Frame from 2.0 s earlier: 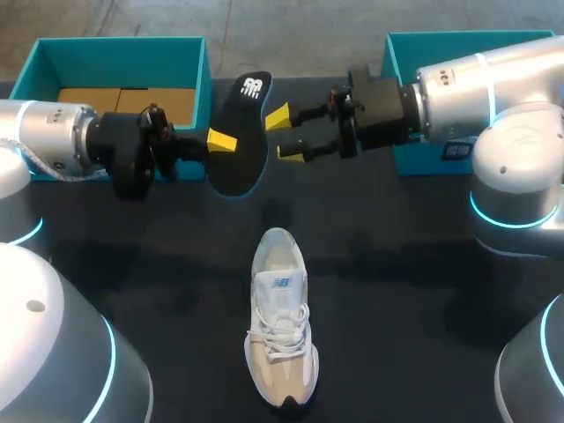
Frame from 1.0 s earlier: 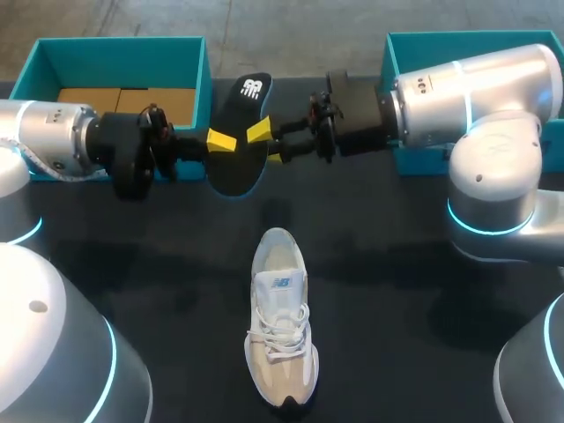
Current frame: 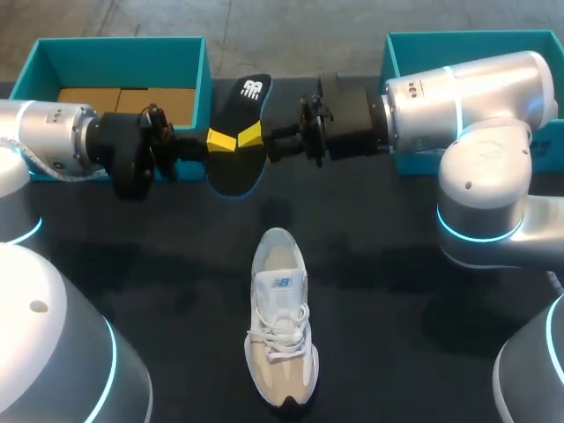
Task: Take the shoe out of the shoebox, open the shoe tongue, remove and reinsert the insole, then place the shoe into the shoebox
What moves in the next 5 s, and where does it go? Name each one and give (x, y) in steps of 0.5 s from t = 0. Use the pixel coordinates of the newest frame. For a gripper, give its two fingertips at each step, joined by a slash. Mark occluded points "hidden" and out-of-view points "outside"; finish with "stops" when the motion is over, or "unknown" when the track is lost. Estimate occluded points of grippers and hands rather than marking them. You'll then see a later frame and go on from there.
black insole: (240, 137) (239, 137) (239, 136) (241, 139) (244, 145) (247, 151) (252, 159) (254, 166) (254, 167) (251, 171) (257, 177)
robot's left gripper: (234, 146)/(235, 149) (234, 146)/(235, 148) (234, 146)/(235, 148) (234, 139)/(236, 156) (216, 127)/(217, 166) (189, 139)/(180, 179) (170, 154)/(151, 193) (163, 157)/(140, 195) (164, 157)/(141, 195) (169, 173)/(143, 211) (183, 192)/(151, 229)
robot's right gripper: (238, 143)/(242, 150) (238, 144)/(240, 150) (239, 147)/(240, 149) (240, 147)/(240, 149) (244, 155)/(245, 156) (251, 166)/(251, 168) (255, 178)/(255, 179) (257, 185)/(258, 185) (257, 185)/(258, 185) (254, 190)/(254, 191) (259, 202)/(260, 202)

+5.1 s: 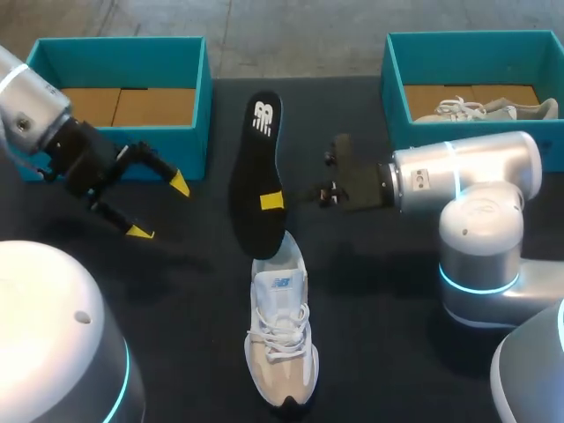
black insole: (258, 178) (267, 174) (266, 174) (266, 175) (267, 177) (269, 178) (271, 178) (271, 176) (263, 182) (256, 189) (250, 195)
robot's left gripper: (187, 196)/(155, 233) (200, 192)/(166, 228) (203, 188)/(168, 223) (215, 198)/(183, 236) (227, 210)/(194, 245) (233, 219)/(203, 256) (237, 218)/(209, 254) (240, 222)/(212, 258) stops
robot's right gripper: (262, 204)/(262, 204) (270, 202)/(271, 201) (271, 202)/(272, 201) (270, 204)/(270, 204) (270, 208)/(270, 207) (276, 209)/(276, 209) (276, 211)/(276, 211) (276, 206)/(276, 206) (263, 211)/(263, 211) (258, 217)/(258, 216) (255, 227)/(255, 227)

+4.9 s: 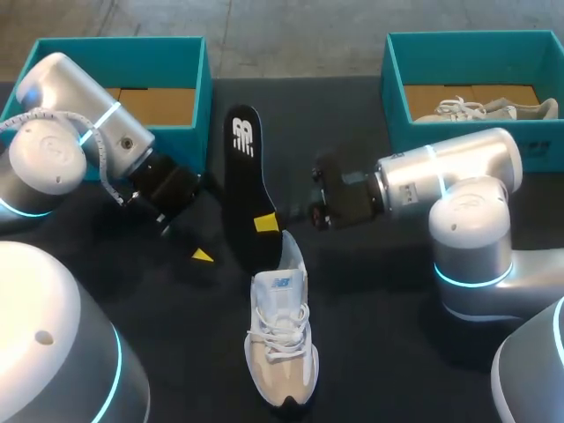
black insole: (249, 194) (252, 200) (256, 206) (253, 203) (250, 195) (257, 190) (263, 186) (270, 184) (278, 182) (280, 184) (281, 188)
robot's right gripper: (256, 225)/(256, 225) (256, 232)/(256, 232) (259, 236)/(259, 236) (257, 234)/(257, 233) (255, 226)/(255, 225) (260, 217)/(261, 216) (267, 216)/(268, 215) (274, 213)/(274, 212) (282, 212)/(282, 211) (284, 216)/(284, 215) (286, 218)/(286, 218)

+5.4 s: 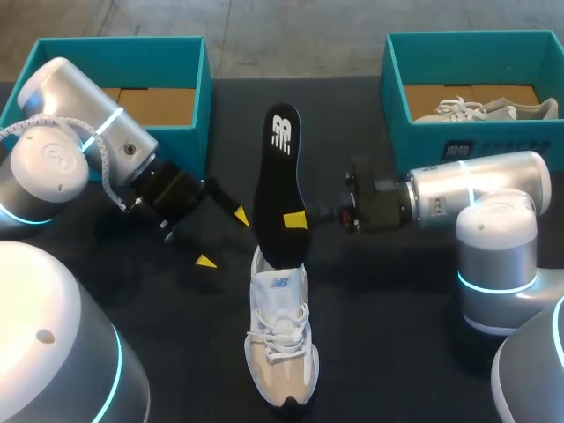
black insole: (281, 190) (277, 191) (272, 191) (272, 193) (274, 197) (274, 200) (274, 204) (274, 207) (273, 211) (275, 214) (276, 218)
robot's right gripper: (285, 221)/(285, 221) (282, 222)/(282, 222) (275, 221)/(275, 221) (276, 224)/(276, 223) (277, 226)/(277, 226) (277, 230)/(277, 229) (279, 234)/(280, 233) (277, 237)/(277, 236) (276, 240)/(276, 239) (278, 243)/(278, 243) (278, 246)/(278, 246)

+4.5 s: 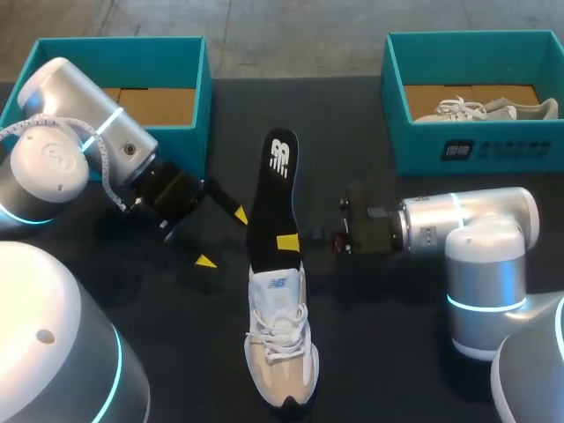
black insole: (275, 214) (276, 218) (275, 220) (275, 225) (275, 228) (275, 231) (274, 235) (274, 239) (273, 244) stops
robot's right gripper: (278, 243)/(278, 243) (278, 246)/(278, 246) (277, 248)/(277, 248) (279, 253)/(279, 253) (278, 257)/(278, 257) (278, 260)/(278, 259) (277, 264)/(277, 263) (278, 266)/(278, 266) (279, 272)/(279, 272) stops

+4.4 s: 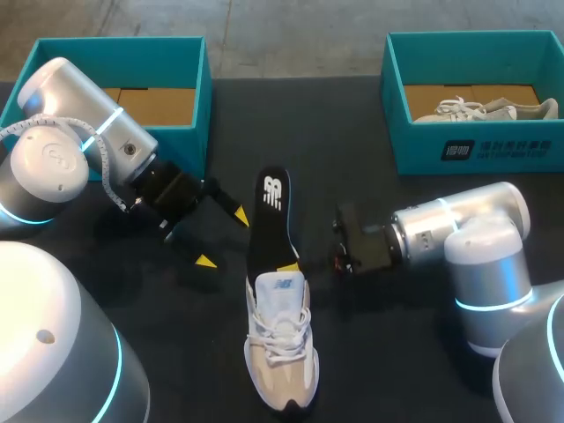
robot's right gripper: (279, 276)/(279, 276) (277, 276)/(277, 276) (277, 274)/(277, 272) (276, 270)/(276, 267) (273, 267)/(273, 263) (268, 260)/(268, 256) (264, 255)/(264, 252) (262, 252)/(262, 251) (262, 255)/(262, 255) (264, 264)/(264, 264) (265, 274)/(265, 273)

